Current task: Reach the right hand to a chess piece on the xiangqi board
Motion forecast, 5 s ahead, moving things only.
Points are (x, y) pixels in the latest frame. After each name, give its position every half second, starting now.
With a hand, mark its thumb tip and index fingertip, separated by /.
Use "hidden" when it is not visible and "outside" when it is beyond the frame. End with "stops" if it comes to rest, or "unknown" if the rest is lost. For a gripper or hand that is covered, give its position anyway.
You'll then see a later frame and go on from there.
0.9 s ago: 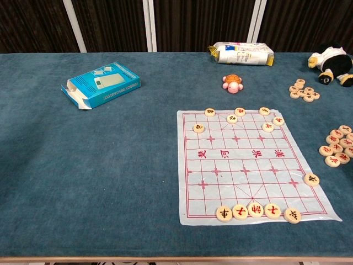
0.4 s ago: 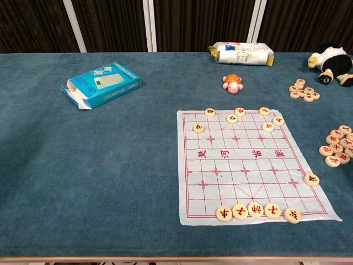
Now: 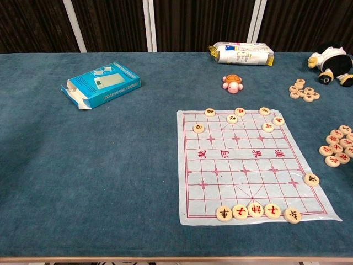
right robot hand: outside outside outside (288, 118)/(270, 86) (265, 123)/(253, 100) (265, 126)/(256, 108) (270, 129)/(262, 113) (270, 132)/(263, 118) (269, 133)/(264, 121) (267, 134)/(263, 122) (265, 132)/(263, 122)

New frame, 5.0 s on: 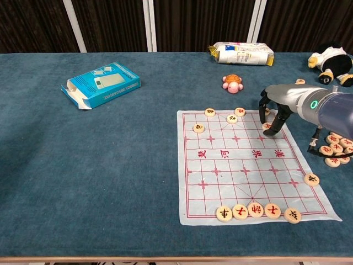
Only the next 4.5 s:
wooden xiangqi piece with red character: (268, 127) (269, 126) (270, 127) (267, 125) (261, 123) (258, 125) (259, 127) stops
right robot hand: (265, 132)/(263, 122) (267, 131)/(265, 121) (268, 132)/(266, 122) (265, 130)/(263, 120) (259, 127)/(257, 117) (256, 130)/(254, 120) (257, 132)/(255, 122) (258, 132)/(253, 122) (257, 128)/(251, 116) (299, 104)/(286, 73)

